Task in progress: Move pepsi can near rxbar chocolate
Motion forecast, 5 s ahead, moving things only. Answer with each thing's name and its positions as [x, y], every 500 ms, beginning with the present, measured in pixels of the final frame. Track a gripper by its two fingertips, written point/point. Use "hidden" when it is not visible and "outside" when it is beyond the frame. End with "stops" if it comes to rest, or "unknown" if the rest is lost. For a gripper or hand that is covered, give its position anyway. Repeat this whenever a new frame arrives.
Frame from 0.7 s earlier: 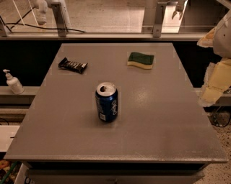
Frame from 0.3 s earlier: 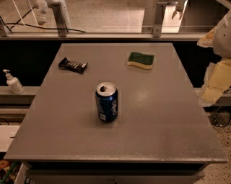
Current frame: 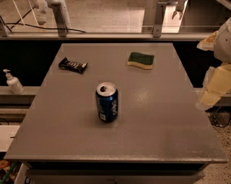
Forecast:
blue pepsi can: [107, 102] [107, 102] [107, 102] [107, 102] [107, 102] [107, 102] [108, 100] [108, 97] [108, 97] [107, 92] [104, 77]
robot gripper: [200, 107]/[197, 47] [187, 116]/[186, 58] [166, 124]/[166, 68] [141, 130]/[141, 77] [121, 131]/[121, 80] [105, 127]/[106, 82] [99, 117]/[102, 85] [97, 109]/[101, 86] [97, 108]/[101, 86] [96, 103]/[100, 81] [94, 86]/[98, 67]

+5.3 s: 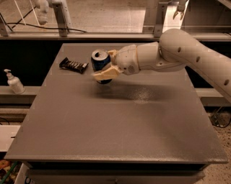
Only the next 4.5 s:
blue pepsi can: [102, 66] [98, 61] [94, 56] [94, 56] [94, 56] [93, 56] stops
robot gripper: [92, 75]/[97, 57] [88, 68]/[93, 52] [85, 63]/[90, 48] [85, 63]/[89, 48] [85, 63]/[89, 48] [84, 67]/[90, 48] [84, 72]/[90, 47] [87, 74]/[95, 47] [97, 72]/[107, 45] [114, 79]/[123, 47]

